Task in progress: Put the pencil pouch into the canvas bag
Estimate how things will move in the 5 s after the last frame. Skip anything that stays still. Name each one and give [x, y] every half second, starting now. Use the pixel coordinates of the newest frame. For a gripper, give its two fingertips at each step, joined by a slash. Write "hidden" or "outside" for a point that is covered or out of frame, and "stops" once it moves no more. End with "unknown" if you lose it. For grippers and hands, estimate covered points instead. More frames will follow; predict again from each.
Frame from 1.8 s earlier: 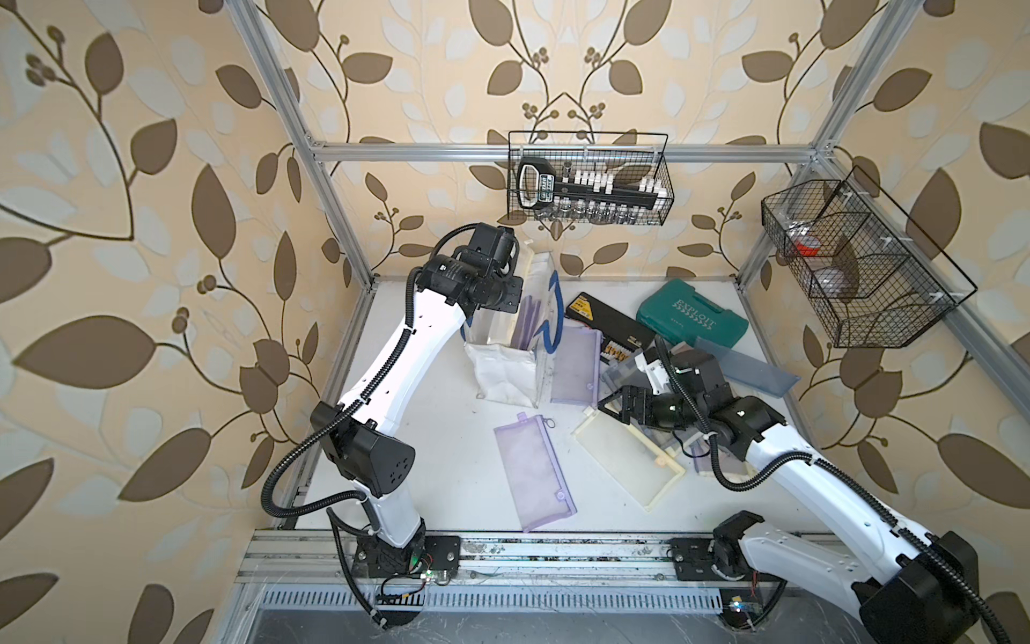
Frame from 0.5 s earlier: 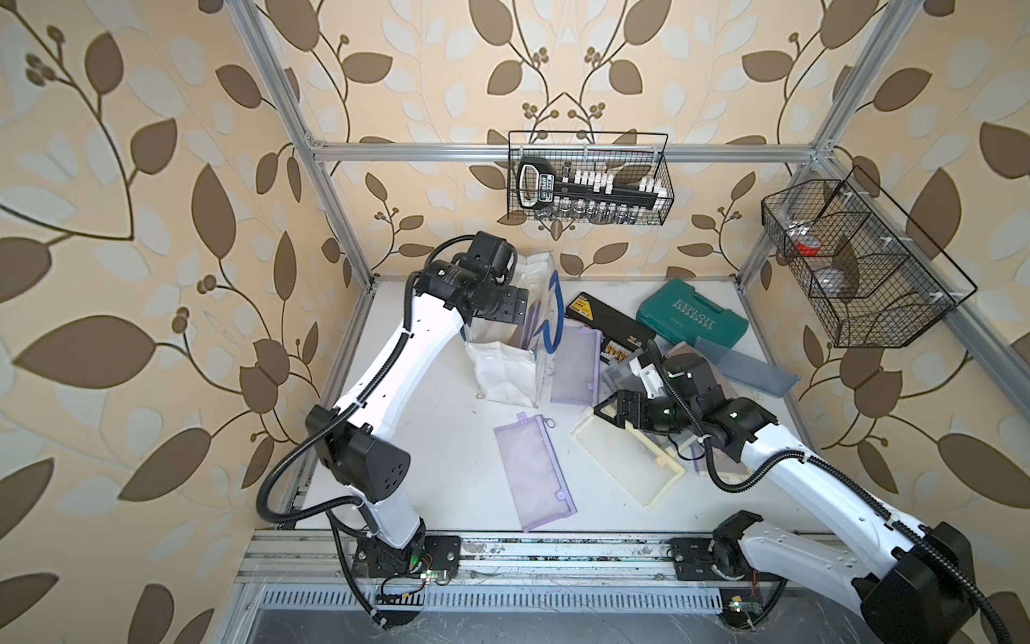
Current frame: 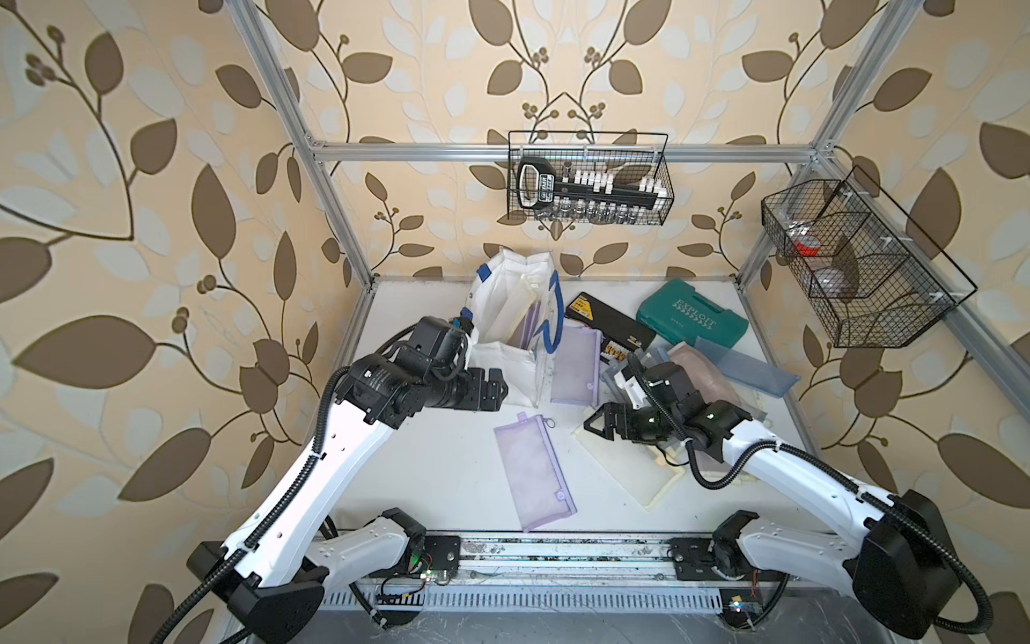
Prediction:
purple mesh pouch with ring pull: [534, 472] [534, 472] [534, 472] [532, 472] [522, 469] [523, 405] [522, 332] [509, 283] [511, 313] stops
robot's left gripper: [462, 390]/[506, 392] [473, 483]/[504, 469] [489, 487]/[510, 473] [519, 471]/[529, 464] [519, 463]/[519, 463] [518, 435]/[518, 435] [532, 301]/[533, 301] [510, 270]/[511, 271] [514, 305]/[521, 307] [496, 294]/[531, 301] [524, 403]/[561, 419]
robot's right gripper: [585, 426]/[615, 431] [554, 458]/[581, 457] [542, 457]/[562, 456] [539, 463]/[547, 463] [549, 450]/[561, 449] [595, 405]/[624, 409] [599, 399]/[631, 403] [605, 404]/[638, 408] [609, 409]/[642, 413] [613, 413]/[648, 417] [616, 425]/[650, 430]

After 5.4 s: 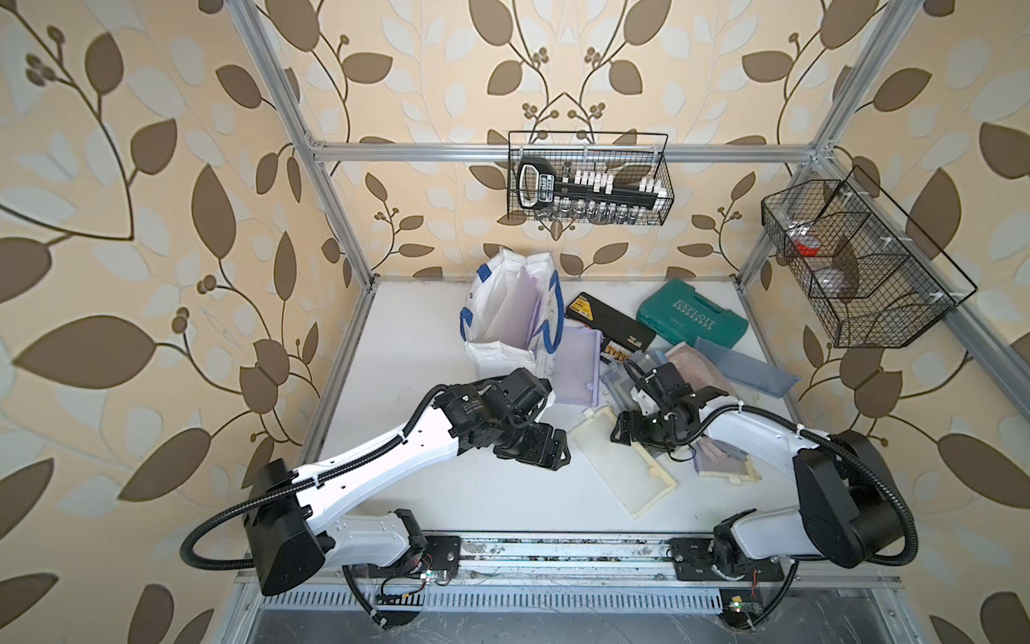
cream mesh pouch: [621, 460] [597, 467] [588, 465] [585, 452] [560, 384] [528, 299] [515, 272] [514, 299] [513, 307] stops
grey mesh pouch: [639, 404] [630, 419] [626, 426] stops
robot's left gripper: [532, 453]/[568, 459] [541, 477]/[570, 476] [566, 472]/[579, 470] [568, 461]/[569, 461] [573, 411]/[574, 411] [532, 308]/[533, 308] [512, 279]/[513, 279] [513, 311]/[513, 311] [504, 306]/[526, 314] [480, 331]/[525, 341] [498, 396]/[540, 402]
robot's right gripper: [612, 439]/[641, 445] [591, 454]/[614, 458] [586, 454]/[596, 456] [592, 445]/[593, 446] [594, 401]/[620, 404] [606, 356]/[640, 366] [604, 363]/[639, 372] [603, 362]/[638, 370] [601, 360]/[635, 369] [587, 367]/[616, 375] [581, 365]/[604, 372]

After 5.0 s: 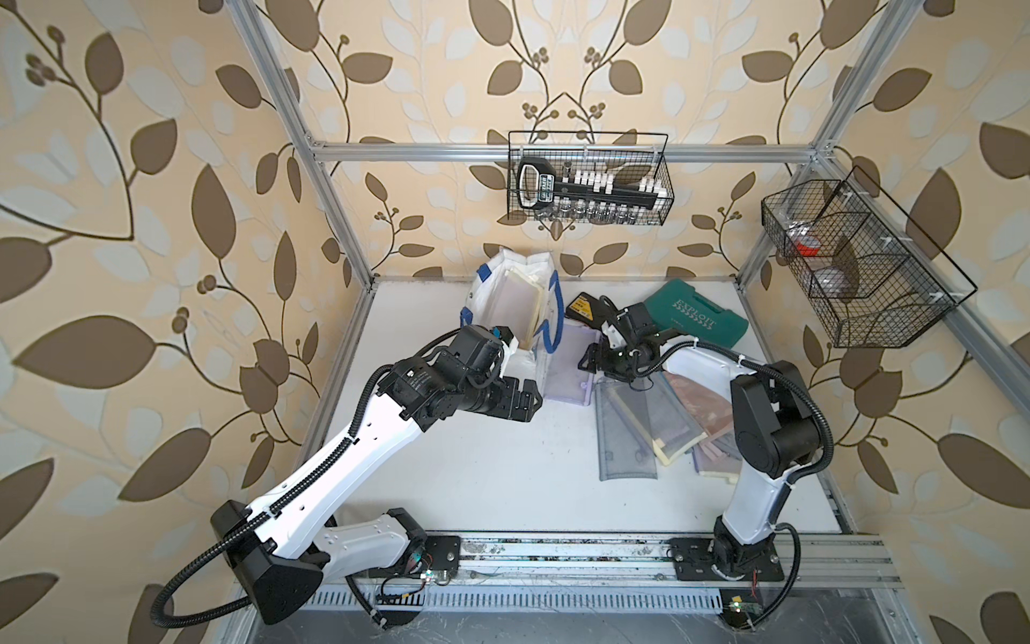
purple mesh pouch: [571, 365] [569, 365] [570, 356] [595, 350] [585, 353] [568, 352] [565, 351] [560, 347] [521, 321] [509, 301] [509, 307]
robot's left gripper: [498, 396]/[540, 402] [504, 395]/[545, 397] [504, 394]/[546, 394] [512, 384]/[553, 384] [536, 368]/[573, 365] [543, 366]/[571, 359] [546, 362]/[562, 357] [543, 358]/[543, 358] [509, 319]/[510, 319] [504, 283]/[505, 284] [521, 295]/[521, 295]
robot's right gripper: [580, 365]/[604, 373] [575, 362]/[590, 367] [582, 360]/[583, 361] [607, 341]/[608, 341] [595, 352]/[596, 352] [577, 351]/[578, 351] [575, 351]/[576, 350] [573, 349]/[582, 348] [593, 338]/[624, 345] [605, 347]/[638, 353] [609, 353]/[643, 359]

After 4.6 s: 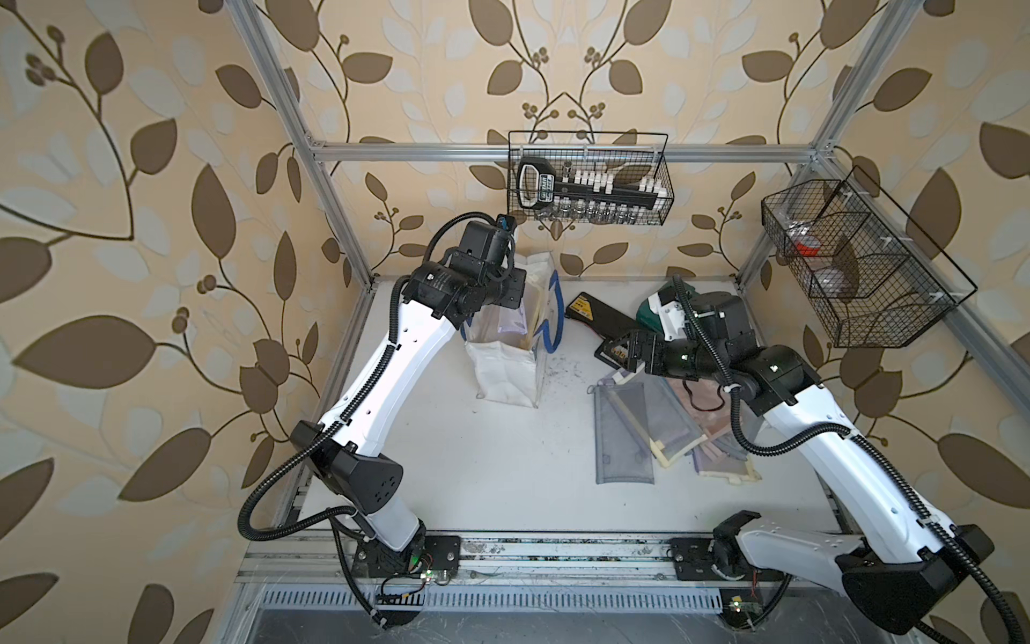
grey mesh pouch: [623, 431] [623, 431] [623, 431] [623, 431] [623, 431] [616, 433] [607, 417] [597, 374] [565, 351] [557, 341] [534, 331]
robot's left gripper: [510, 282]/[511, 282] [522, 309]/[523, 309] [508, 309]/[535, 317] [485, 324]/[527, 332] [527, 425]/[566, 435] [539, 411]/[578, 420] [527, 410]/[568, 417] [515, 379]/[550, 375] [535, 358]/[562, 354] [544, 349]/[545, 349] [521, 347]/[521, 347]
robot's right gripper: [606, 350]/[640, 355] [610, 353]/[645, 359] [611, 369]/[647, 375] [632, 401]/[668, 414] [626, 409]/[656, 422] [628, 419]/[635, 423] [626, 399]/[627, 400] [605, 360]/[606, 359] [580, 336]/[581, 336] [566, 319]/[566, 319] [563, 311]/[573, 312]

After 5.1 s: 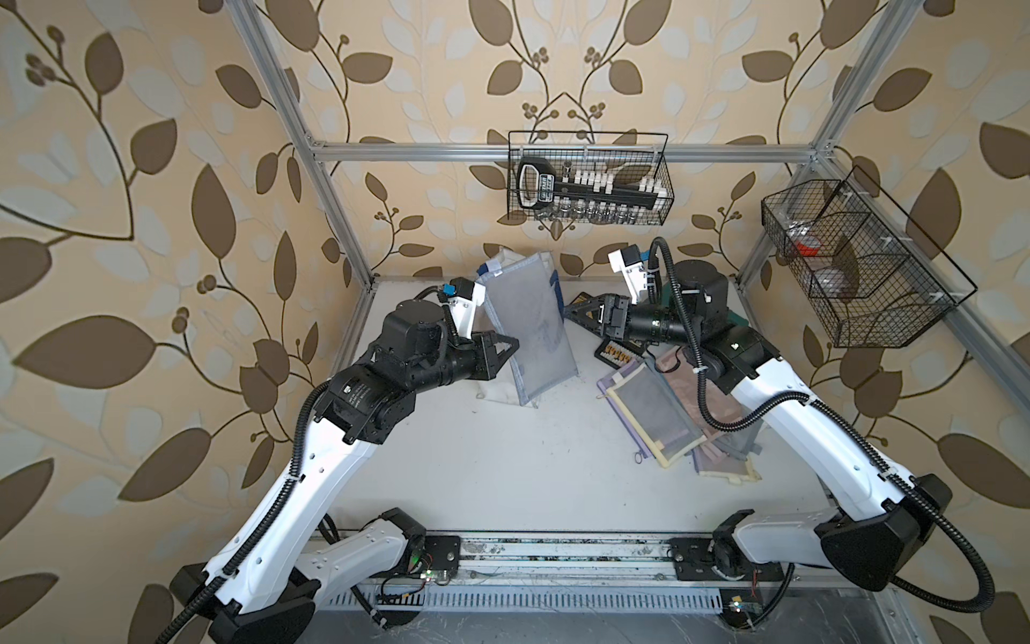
grey mesh pouch: [530, 328] [517, 285] [509, 285] [510, 306] [512, 311] stops
cream mesh pouch: [657, 412] [657, 412] [657, 412] [657, 412] [657, 412] [657, 412] [654, 414] [639, 425] [615, 438] [614, 440] [611, 446]
purple mesh pouch with ring pull: [649, 411] [649, 411] [649, 411] [649, 411] [649, 411] [649, 411] [646, 412] [630, 422] [607, 435] stops
blue mesh pouch: [660, 406] [660, 406] [660, 406] [660, 406] [660, 406] [660, 406] [658, 407] [645, 412] [624, 420] stops
robot's left gripper: [517, 344]/[518, 344] [505, 299]/[506, 299] [503, 291]/[505, 291] [515, 310]/[516, 310] [493, 316]/[523, 321] [477, 329]/[519, 337] [539, 394]/[574, 407] [543, 398]/[578, 407] [540, 451]/[577, 456] [558, 464]/[588, 464] [576, 454]/[597, 454]
robot's right gripper: [565, 310]/[578, 312] [602, 317]/[630, 327] [633, 366]/[669, 373] [646, 387]/[683, 396] [645, 387]/[682, 395] [642, 391]/[677, 399] [642, 401]/[673, 406] [630, 417]/[650, 420] [609, 417]/[632, 423] [620, 427]/[644, 434] [622, 438]/[628, 440]

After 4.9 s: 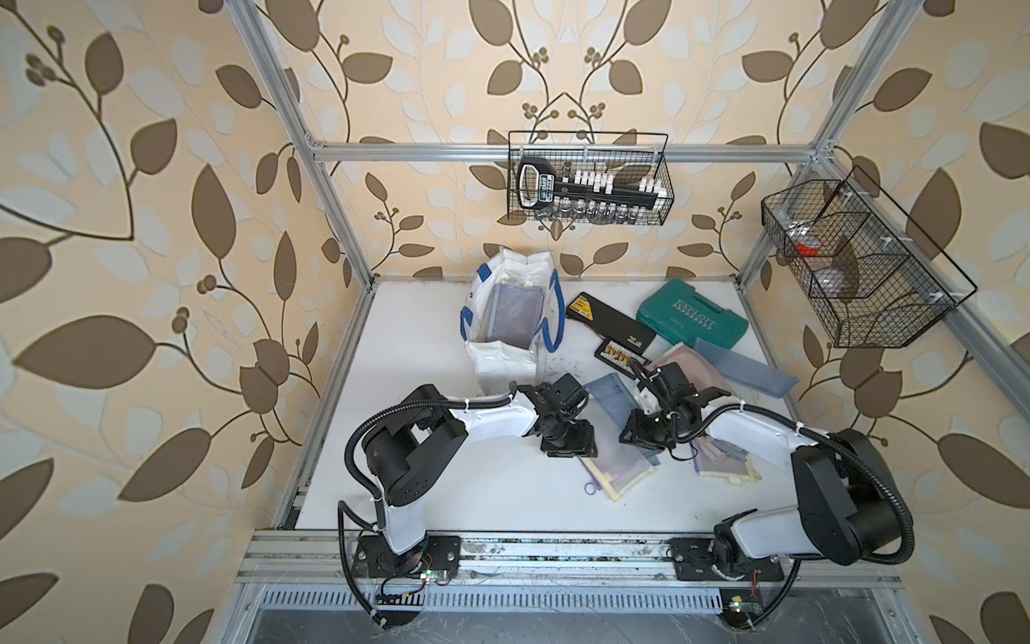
cream mesh pouch: [610, 446] [613, 446] [620, 409] [611, 359] [604, 325] [605, 317] [610, 314] [600, 307] [571, 298] [542, 289] [525, 283]
robot's left gripper: [575, 455]/[597, 455] [573, 453]/[596, 453] [565, 433]/[603, 436] [548, 391]/[582, 387] [559, 340]/[585, 335] [576, 323]/[593, 316] [591, 324]/[607, 314] [604, 318]/[609, 308] [598, 314]/[599, 313] [545, 296]/[545, 296] [501, 290]/[502, 290]
robot's right gripper: [621, 439]/[631, 442] [629, 433]/[630, 434] [630, 405]/[631, 405] [630, 348]/[631, 348] [621, 322]/[621, 322] [624, 317]/[624, 317] [622, 314]/[622, 314] [621, 308]/[622, 309] [623, 307]/[623, 307] [616, 310]/[629, 319] [618, 334]/[644, 340]

